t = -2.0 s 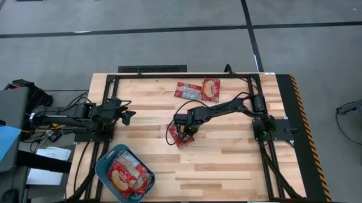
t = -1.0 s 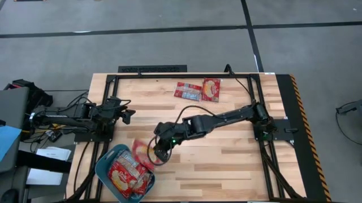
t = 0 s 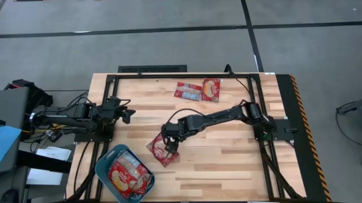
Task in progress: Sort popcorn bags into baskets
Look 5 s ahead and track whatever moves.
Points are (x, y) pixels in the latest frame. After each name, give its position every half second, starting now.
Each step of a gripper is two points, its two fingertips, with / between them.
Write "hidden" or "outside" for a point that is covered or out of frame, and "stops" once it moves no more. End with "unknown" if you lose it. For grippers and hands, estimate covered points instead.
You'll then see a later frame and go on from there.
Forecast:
robot's left gripper: (128, 107)/(135, 110) (128, 106)/(135, 109) (128, 106)/(135, 109) (128, 106)/(135, 109) (128, 106)/(135, 109) (128, 106)/(135, 109) (134, 110)/(139, 115) (142, 127)/(149, 132) (149, 139)/(156, 143) (155, 147)/(161, 149) (157, 145)/(157, 145)
robot's right gripper: (170, 146)/(175, 136) (168, 149)/(174, 141) (168, 152)/(175, 143) (172, 149)/(173, 147) (170, 146)/(170, 146) (167, 141)/(167, 141) (166, 141)/(167, 141) (184, 154)/(188, 149) (183, 154)/(188, 148) (181, 154)/(186, 148) (179, 152)/(182, 148)

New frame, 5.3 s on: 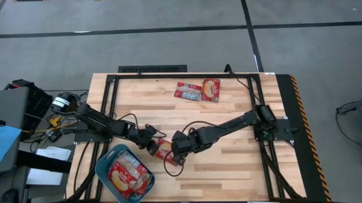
red popcorn bag: (167, 152) (164, 150) (163, 149) (162, 149) (161, 149) (159, 146) (149, 144) (139, 155) (130, 163) stops
robot's left gripper: (158, 147)/(158, 147) (157, 141)/(157, 141) (157, 140)/(157, 140) (157, 141)/(157, 141) (157, 140)/(157, 140) (157, 136)/(157, 137) (137, 117)/(138, 122) (118, 101)/(116, 104) stops
robot's right gripper: (178, 150)/(181, 146) (174, 152)/(179, 141) (167, 143)/(171, 132) (163, 148)/(164, 137) (162, 145)/(162, 139) (162, 142)/(162, 141) (148, 133)/(148, 132) (145, 145)/(145, 145) (130, 160)/(130, 160) (134, 158)/(134, 157) (133, 160)/(132, 153)

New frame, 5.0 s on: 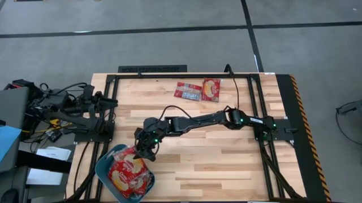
red popcorn bag: (129, 163) (132, 172) (134, 174) (134, 174) (134, 174) (134, 174) (133, 172) (131, 168) (132, 168) (130, 172) (127, 172)
robot's left gripper: (119, 101)/(118, 104) (119, 99)/(119, 102) (119, 100)/(119, 102) (127, 116)/(128, 118) (136, 147)/(136, 147) (129, 171)/(129, 171) (125, 167)/(125, 167) (125, 168)/(125, 168) (135, 162)/(135, 162) (132, 170)/(132, 170) (132, 174)/(132, 174)
robot's right gripper: (133, 160)/(132, 153) (135, 169)/(133, 160) (133, 154)/(132, 147) (148, 159)/(148, 159) (184, 146)/(184, 145) (191, 136)/(191, 135) (189, 134)/(189, 133) (186, 130)/(187, 127) (181, 132)/(181, 128) (180, 131)/(181, 128) (181, 115)/(183, 109)

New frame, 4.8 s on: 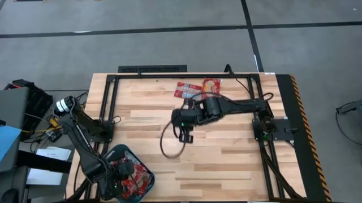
red popcorn bag: (211, 90) (211, 90) (211, 90) (209, 91) (200, 101) (197, 118) (197, 118) (197, 118) (200, 117) stops
red and blue popcorn bag: (188, 91) (188, 91) (188, 91) (187, 92) (181, 93) (177, 93) stops
robot's left gripper: (131, 173)/(131, 173) (134, 159)/(134, 159) (140, 109)/(142, 111) (168, 80)/(172, 84) (177, 93)/(179, 95) (183, 102)/(187, 105) (181, 109)/(185, 111) (189, 115)/(192, 116) (188, 117)/(189, 117) (196, 111)/(196, 111) (193, 117)/(193, 117)
robot's right gripper: (179, 124)/(179, 121) (194, 101)/(196, 93) (212, 92)/(218, 87) (214, 87)/(220, 86) (200, 106)/(204, 104) (202, 106)/(206, 102) (210, 108)/(214, 105) (207, 113)/(211, 110) (205, 112)/(209, 110) (205, 111)/(208, 108) (206, 113)/(211, 110)

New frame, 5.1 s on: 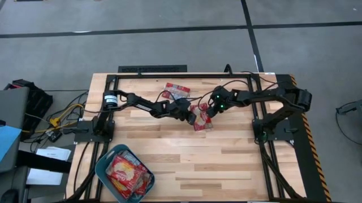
red popcorn bag: (201, 117) (200, 118) (198, 120) (178, 131) (146, 147) (136, 154) (133, 159) (130, 165) (131, 166) stops
robot's left gripper: (192, 118)/(192, 118) (192, 118)/(192, 118) (193, 119)/(193, 119) (174, 108)/(174, 108) (134, 90)/(134, 90) (122, 93)/(122, 93) (121, 95)/(121, 95) (122, 95)/(122, 95) (127, 99)/(127, 99) (157, 89)/(159, 90) (171, 89)/(173, 90)
robot's right gripper: (206, 113)/(211, 110) (199, 116)/(204, 113) (201, 116)/(201, 116) (184, 123)/(184, 123) (147, 138)/(147, 137) (131, 161)/(131, 160) (130, 163)/(131, 161) (130, 164)/(130, 157) (141, 139)/(142, 134) (185, 88)/(187, 83) (202, 65)/(204, 61)

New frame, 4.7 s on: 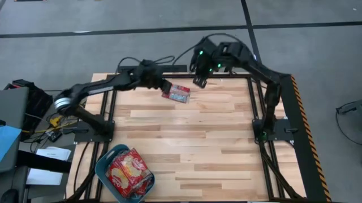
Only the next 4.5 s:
red and blue popcorn bag: (176, 92) (176, 93) (176, 93) (178, 94) (177, 100) (179, 107) (180, 111) (181, 115) stops
robot's left gripper: (169, 82)/(171, 83) (172, 88)/(173, 88) (171, 92)/(171, 92) (173, 101)/(173, 101) (169, 114)/(169, 114) (171, 120)/(171, 120) (172, 128)/(172, 128) (172, 129)/(172, 129) (171, 131)/(171, 131) (169, 136)/(169, 136)
robot's right gripper: (195, 75)/(197, 71) (202, 66)/(204, 63) (200, 76)/(201, 74) (200, 78)/(202, 76) (195, 90)/(196, 86) (182, 90)/(184, 83) (184, 104)/(185, 98) (183, 110)/(183, 104) (186, 110)/(188, 104) (185, 117)/(186, 111)

